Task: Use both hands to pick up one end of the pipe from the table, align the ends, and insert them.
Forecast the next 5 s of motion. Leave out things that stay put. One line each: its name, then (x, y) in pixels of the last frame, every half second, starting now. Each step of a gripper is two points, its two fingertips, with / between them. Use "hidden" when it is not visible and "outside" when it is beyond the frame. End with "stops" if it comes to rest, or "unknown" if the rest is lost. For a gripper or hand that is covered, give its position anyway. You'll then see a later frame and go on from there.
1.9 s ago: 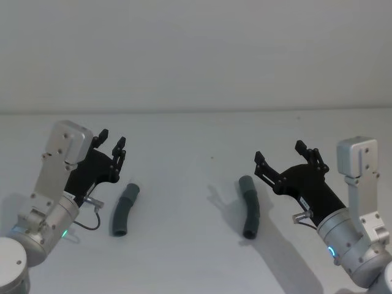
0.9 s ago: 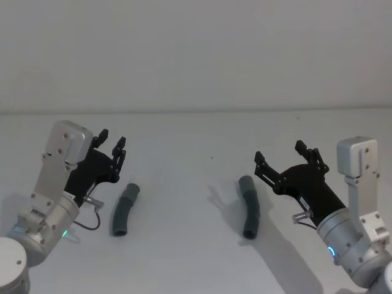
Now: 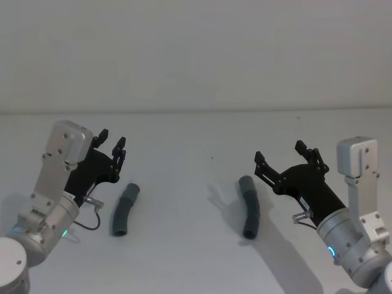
gray pipe with white connector: (126, 206) (126, 206) (126, 206) (126, 206) (126, 206) (126, 206) (126, 206) (125, 206) (124, 205) (120, 206) (112, 206)
left gripper: (106, 130)/(124, 138) (108, 138)/(125, 145) (111, 144)/(133, 152) (112, 152)/(147, 164) (110, 170)/(153, 182) (107, 187)/(151, 198) (108, 194)/(151, 205) (112, 197)/(151, 206) (113, 199)/(141, 205) (111, 201)/(131, 205) (104, 203)/(121, 207)

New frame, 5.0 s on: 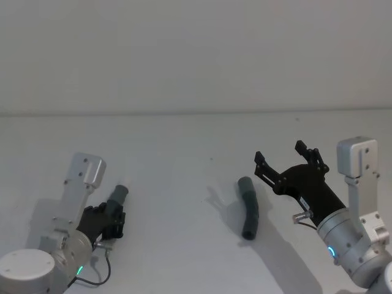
gray pipe with white connector: (112, 206) (119, 185) (132, 166) (144, 157) (154, 158) (155, 167) (145, 177) (139, 179) (136, 179) stops
left gripper: (104, 203)/(121, 207) (111, 181)/(127, 186) (125, 158)/(140, 167) (140, 148)/(152, 161) (150, 149)/(158, 165) (151, 157)/(155, 177) (143, 167)/(140, 188) (139, 168)/(134, 191) (136, 168)/(130, 191) stops
right gripper: (258, 153)/(298, 142) (258, 153)/(298, 142) (258, 153)/(298, 142) (258, 153)/(298, 142) (258, 153)/(298, 142) (258, 153)/(298, 142) (258, 153)/(298, 142) (258, 153)/(298, 142) (258, 154)/(298, 143) (257, 162)/(297, 153) (242, 176)/(281, 163)

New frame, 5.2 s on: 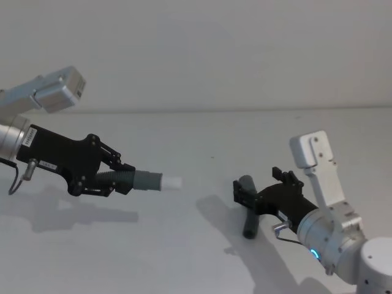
gray pipe with open socket: (252, 207) (252, 207) (252, 207) (252, 207) (252, 207) (251, 207) (248, 204) (241, 191) (234, 173) (232, 165) (239, 173)
right gripper: (236, 181)/(274, 168) (231, 189)/(269, 175) (237, 190)/(276, 180) (238, 194)/(277, 186) (240, 197)/(274, 191) (243, 204)/(265, 198) (242, 206)/(256, 200) (237, 194)/(250, 187) (231, 177)/(243, 170) (230, 172)/(240, 160) (239, 182)/(247, 166)

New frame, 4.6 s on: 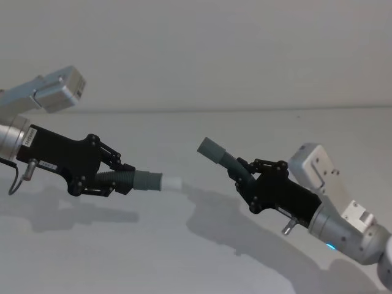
gray pipe with open socket: (232, 164) (241, 175) (252, 187) (263, 196) (264, 192) (257, 189) (244, 189) (233, 184) (228, 183) (224, 186) (222, 184)
right gripper: (230, 172)/(240, 159) (241, 184)/(248, 168) (253, 196)/(257, 177) (264, 204)/(266, 186) (266, 200)/(268, 181) (260, 197)/(262, 180) (248, 197)/(249, 179) (236, 192)/(238, 174) (231, 191)/(233, 173) (227, 194)/(229, 176) (225, 191)/(227, 174)

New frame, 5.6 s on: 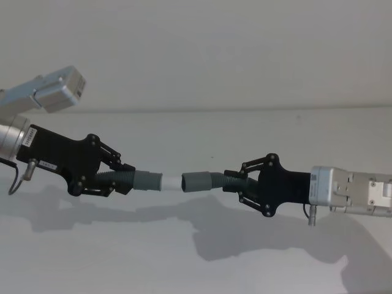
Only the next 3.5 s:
gray pipe with open socket: (220, 181) (222, 179) (217, 184) (215, 187) (215, 186) (211, 186) (207, 185) (204, 184)
right gripper: (223, 189)/(225, 171) (225, 186)/(227, 169) (221, 192)/(223, 174) (219, 195)/(221, 177) (219, 195)/(221, 177) (214, 195)/(217, 176) (210, 194)/(213, 175) (207, 194)/(209, 175)

